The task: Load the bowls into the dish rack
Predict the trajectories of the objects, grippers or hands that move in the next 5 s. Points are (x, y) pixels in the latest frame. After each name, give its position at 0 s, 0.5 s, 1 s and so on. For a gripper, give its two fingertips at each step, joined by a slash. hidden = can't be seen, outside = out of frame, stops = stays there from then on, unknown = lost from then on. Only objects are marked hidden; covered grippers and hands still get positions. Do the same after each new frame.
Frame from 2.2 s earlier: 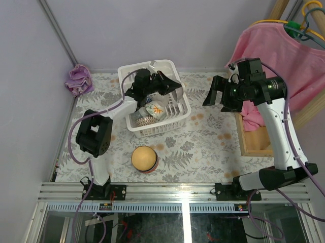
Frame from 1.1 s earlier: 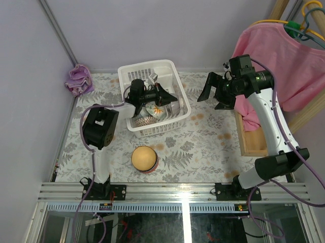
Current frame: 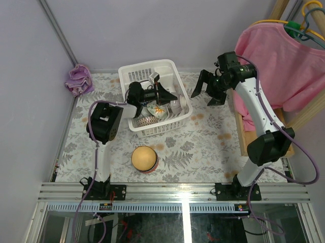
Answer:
lilac striped bowl: (178, 103) (178, 104) (177, 104) (177, 104) (176, 104) (176, 104) (175, 105) (173, 107) (169, 112) (168, 115) (168, 116)
robot's left gripper: (177, 97)/(177, 96) (178, 98)/(178, 97) (178, 97)/(178, 96) (177, 98)/(177, 98) (176, 98)/(176, 98) (176, 99)/(176, 97) (173, 103)/(175, 100) (168, 105)/(173, 101) (165, 108)/(170, 104) (162, 106)/(168, 103) (157, 104)/(166, 100)
robot's right gripper: (192, 97)/(207, 104) (188, 106)/(200, 108) (190, 109)/(199, 111) (186, 112)/(194, 113) (185, 112)/(192, 113) (186, 112)/(192, 112) (186, 112)/(192, 112) (186, 112)/(192, 112) (185, 112)/(191, 112) (183, 112)/(189, 113) (182, 113)/(188, 113)

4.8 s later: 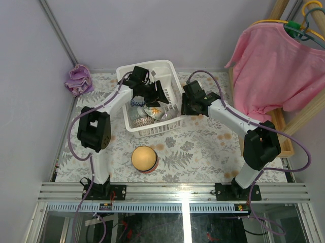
white plastic dish rack: (152, 99) (152, 99) (152, 99) (152, 99) (152, 101) (151, 105) (149, 107) stops
lilac striped bowl: (168, 116) (168, 116) (168, 116) (168, 116) (167, 118) (165, 125) (161, 129) stops
bowl with orange flower: (154, 110) (154, 110) (154, 110) (154, 110) (154, 112) (153, 118) (150, 120) stops
blue and white patterned bowl: (139, 101) (139, 101) (140, 101) (140, 101) (140, 102) (139, 107) stops
grey patterned bowl: (138, 114) (138, 114) (138, 114) (138, 114) (137, 116) (135, 121) (132, 122) stops
brown lattice patterned bowl: (143, 122) (143, 122) (143, 122) (143, 122) (142, 124) (141, 131) (136, 132) stops
robot's left gripper: (160, 105)/(167, 102) (156, 104)/(165, 100) (166, 106)/(173, 105) (166, 113)/(169, 113) (167, 114)/(169, 114) (166, 118)/(168, 118) (168, 111)/(169, 110) (160, 116)/(166, 116) (159, 124)/(163, 125) (164, 127)/(165, 127) (166, 125)/(167, 125)
robot's right gripper: (182, 113)/(188, 113) (182, 113)/(188, 113) (182, 113)/(188, 113) (182, 113)/(188, 113) (183, 113)/(188, 113) (182, 123)/(187, 123) (177, 127)/(182, 128) (175, 129)/(183, 130) (178, 128)/(186, 129) stops

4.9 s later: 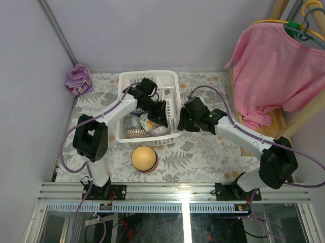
lilac striped bowl: (160, 130) (161, 129) (165, 126) (167, 119) (165, 117) (166, 116) (168, 120) (170, 121) (172, 121) (171, 124) (170, 124)
bowl with orange flower: (150, 121) (150, 117) (152, 109) stops
robot's left gripper: (166, 126)/(167, 126) (167, 119)/(168, 119) (169, 120)/(170, 120) (167, 112)/(167, 111) (160, 103)/(160, 102) (161, 109)/(161, 109) (162, 113)/(162, 113) (165, 112)/(165, 112) (166, 114)/(166, 113) (165, 117)/(165, 116) (164, 116)/(164, 115)
robot's right gripper: (179, 128)/(187, 128) (180, 127)/(188, 128) (181, 127)/(189, 128) (182, 126)/(190, 126) (182, 125)/(190, 126) (182, 125)/(190, 126) (182, 125)/(190, 126) (182, 125)/(190, 126) (182, 122)/(191, 123) (181, 121)/(190, 122) (179, 117)/(187, 117)

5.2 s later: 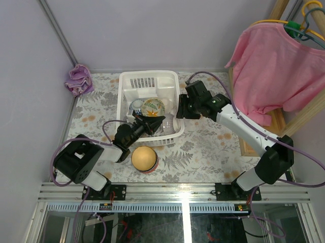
lilac striped bowl: (170, 124) (169, 124) (168, 124) (168, 124) (167, 125) (167, 124) (166, 119) (164, 111) (166, 116) (164, 124) (165, 121)
robot's left gripper: (164, 116)/(164, 115) (164, 116)/(163, 115) (164, 116)/(163, 115) (163, 116)/(163, 115) (163, 119)/(163, 119) (162, 118)/(162, 117) (161, 110)/(161, 109) (159, 104)/(159, 104) (161, 110)/(161, 109) (159, 118)/(159, 117) (161, 111)/(160, 110)
robot's right gripper: (177, 116)/(185, 116) (174, 121)/(177, 121) (174, 122)/(175, 122) (173, 120)/(174, 120) (167, 112)/(168, 112) (167, 113)/(169, 113) (168, 115)/(170, 115) (170, 118)/(172, 117) (170, 115)/(174, 115) (172, 115)/(177, 115) (172, 117)/(177, 117)

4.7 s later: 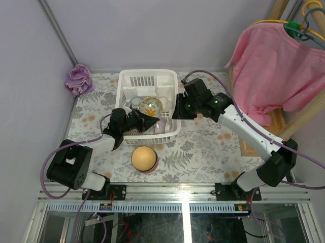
white plastic dish rack: (147, 107) (147, 107) (147, 107) (146, 106) (146, 106) (145, 107) (143, 107) (143, 107) (143, 107) (145, 108) (164, 112)
lilac striped bowl: (162, 126) (166, 119) (167, 115) (167, 116) (165, 117) (163, 123) (160, 127) (160, 128) (159, 129) (162, 129) (182, 134)
bowl with orange flower: (151, 107) (151, 107) (151, 107) (150, 107) (149, 107) (149, 107) (148, 108) (147, 109) (147, 109) (148, 110) (168, 114)
blue and white patterned bowl: (137, 106) (137, 106) (136, 106) (135, 106) (135, 106) (134, 107) (134, 107) (134, 107) (134, 108) (134, 110) (152, 113)
grey patterned bowl: hidden hidden hidden hidden hidden hidden hidden (126, 121) (126, 121) (128, 124) (147, 128)
brown lattice patterned bowl: (133, 132) (133, 132) (133, 132) (132, 131) (132, 131) (131, 131) (129, 132) (128, 132) (128, 132) (131, 134) (150, 139)
small white bowl: (164, 104) (164, 104) (163, 104) (162, 104) (162, 104) (161, 104) (160, 105) (159, 105) (159, 105) (161, 106) (180, 109)
robot's left gripper: (159, 119)/(159, 118) (161, 109)/(161, 108) (162, 106)/(162, 105) (162, 108)/(161, 107) (159, 109)/(159, 108) (157, 112)/(157, 110) (158, 118)/(158, 117) (155, 120)/(157, 114) (149, 107)/(153, 101) (140, 106)/(145, 100) (137, 102)/(144, 96)
robot's right gripper: (173, 117)/(177, 117) (171, 116)/(176, 116) (168, 115)/(173, 115) (168, 115)/(173, 115) (168, 115)/(171, 115) (165, 117)/(169, 117) (167, 120)/(170, 119) (167, 120)/(171, 120) (168, 120)/(175, 119) (174, 120)/(176, 120) (196, 129)/(199, 129)

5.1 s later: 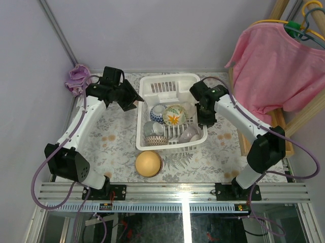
bowl with orange flower: (175, 115) (177, 115) (177, 115) (177, 115) (177, 115) (179, 112) (172, 110) (163, 109) (155, 109) (163, 112) (164, 114)
blue and white patterned bowl: (159, 113) (159, 113) (159, 113) (159, 113) (159, 113) (160, 113) (163, 114) (166, 114) (170, 115) (181, 115) (184, 115)
robot's left gripper: (136, 106)/(143, 100) (134, 108)/(141, 102) (133, 113)/(139, 107) (133, 115)/(139, 109) (133, 116)/(139, 110) (132, 118)/(138, 112) (131, 119)/(137, 113) (128, 121)/(134, 116) (128, 122)/(134, 116) (127, 119)/(133, 114) (127, 118)/(134, 113)
robot's right gripper: (202, 128)/(206, 128) (189, 109)/(198, 109) (169, 102)/(178, 107) (166, 103)/(173, 108) (170, 107)/(175, 112) (171, 109)/(171, 109) (155, 93)/(155, 93) (150, 93)/(150, 93) (154, 102)/(154, 102) (161, 101)/(161, 101) (165, 106)/(165, 107)

